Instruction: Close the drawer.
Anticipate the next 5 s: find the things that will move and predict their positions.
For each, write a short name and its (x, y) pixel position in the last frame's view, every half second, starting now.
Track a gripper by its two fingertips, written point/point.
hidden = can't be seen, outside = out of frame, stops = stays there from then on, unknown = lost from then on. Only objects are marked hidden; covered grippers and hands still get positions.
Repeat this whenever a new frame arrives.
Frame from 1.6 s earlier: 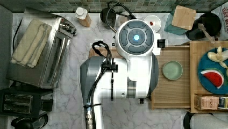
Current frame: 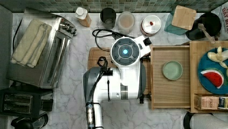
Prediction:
wooden drawer with black handle: (169, 77) (169, 77) (169, 77) (169, 77) (169, 77) (171, 76) (173, 76) (187, 76) (203, 76) stops
small green bowl: (172, 70) (172, 70) (172, 70) (172, 70) (172, 70) (175, 70) (177, 70) (192, 70) hidden hidden hidden
gripper: (127, 58)/(123, 57) (127, 61)/(124, 60) (124, 61)/(121, 61) (125, 67)/(122, 67) (127, 71)/(124, 71) (135, 72)/(132, 72) (144, 72)/(142, 72) (159, 73)/(156, 73) (177, 72)/(174, 73) stops

